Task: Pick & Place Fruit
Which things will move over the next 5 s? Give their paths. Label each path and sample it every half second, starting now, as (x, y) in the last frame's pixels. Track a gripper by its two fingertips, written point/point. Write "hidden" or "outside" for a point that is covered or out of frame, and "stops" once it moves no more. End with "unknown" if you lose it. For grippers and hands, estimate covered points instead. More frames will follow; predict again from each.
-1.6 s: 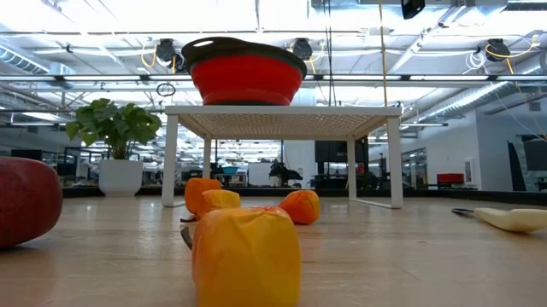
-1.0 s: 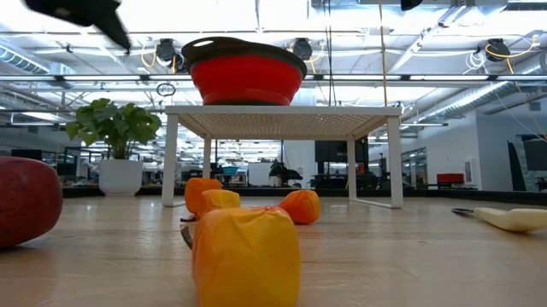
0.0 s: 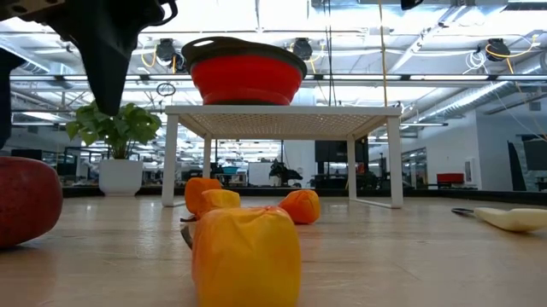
dark red pomegranate: (9, 201) (9, 201) (9, 201) (9, 201) (17, 198) (57, 184) (189, 67) hidden hidden hidden hidden
robot's left gripper: (6, 152)/(115, 117) (14, 152)/(120, 117) (29, 152)/(133, 117) outside/(103, 179) outside/(69, 221) (1, 248)/(78, 232) (210, 84)/(246, 51) outside outside outside outside

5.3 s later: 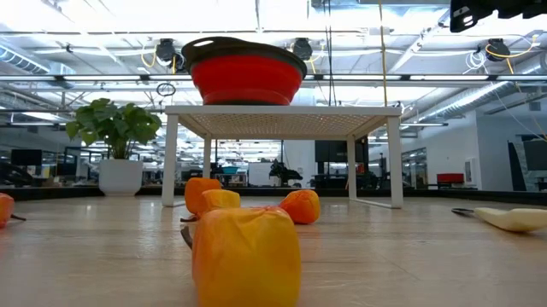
dark red pomegranate: hidden hidden hidden hidden hidden (268, 29) (262, 46) hidden hidden hidden hidden
robot's left gripper: outside outside outside outside outside (272, 37)/(283, 21) (256, 64)/(268, 52) (250, 72)/(262, 61) (244, 71)/(257, 62) (252, 78)/(265, 70) (253, 84)/(268, 74)
robot's right gripper: outside outside outside outside outside outside outside (439, 0)/(439, 0) outside stops

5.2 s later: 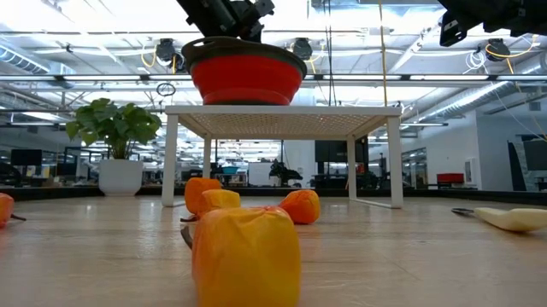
orange-yellow fruit with stem: (0, 211) (0, 211) (0, 211) (0, 211) (0, 211) (0, 211) (0, 211) (0, 211) (0, 211) (43, 157) (114, 69)
robot's left gripper: (254, 84)/(270, 73) (247, 47)/(267, 28) outside outside (51, 4)/outside outside outside/(0, 86) outside/(3, 186) outside/(15, 238) outside (83, 149)/(103, 141)

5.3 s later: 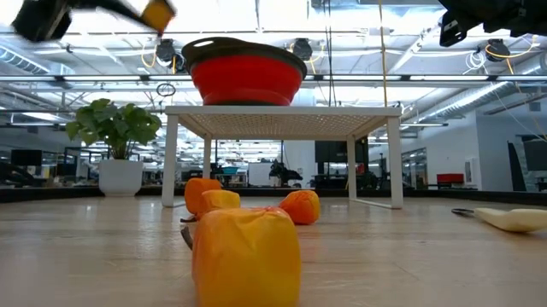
orange-yellow fruit with stem: (157, 15) hidden hidden hidden hidden hidden hidden hidden (239, 22) hidden hidden
robot's left gripper: (169, 28)/(179, 13) outside outside outside outside outside outside outside (240, 7)/(247, 0) (239, 63)/(245, 57) (238, 69)/(244, 62)

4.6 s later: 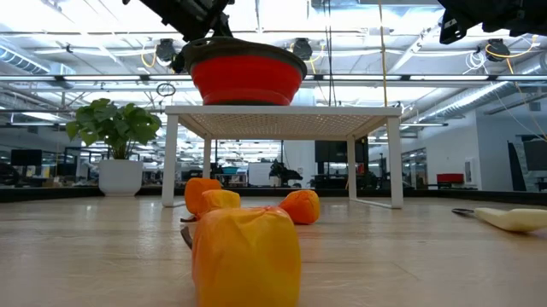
robot's left gripper: (241, 63)/(246, 56) (236, 71)/(242, 64) (235, 73)/(240, 67) (229, 79)/(239, 70) (231, 21)/(242, 2) outside outside (249, 29)/(250, 28) (242, 75)/(247, 72) (245, 75)/(250, 72) (257, 94)/(258, 94)

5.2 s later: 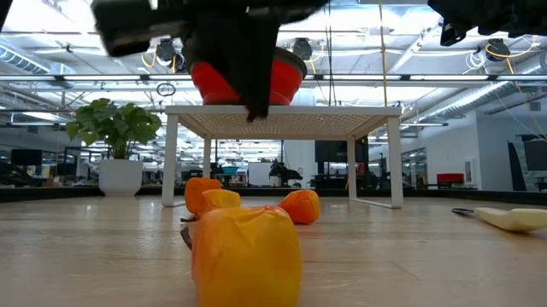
deep orange fruit: (203, 196) (203, 196) (203, 196) (203, 196) (203, 196) (203, 196) (203, 196) (203, 196) (204, 166) (207, 122) hidden
robot's left gripper: (263, 116)/(264, 116) (209, 147)/(209, 147) (211, 148)/(214, 147) (185, 165)/(229, 154) (191, 177)/(243, 164) (178, 187)/(228, 178) (175, 198)/(224, 190) (176, 211)/(221, 204) (187, 206)/(209, 203) (222, 65)/(246, 59) outside

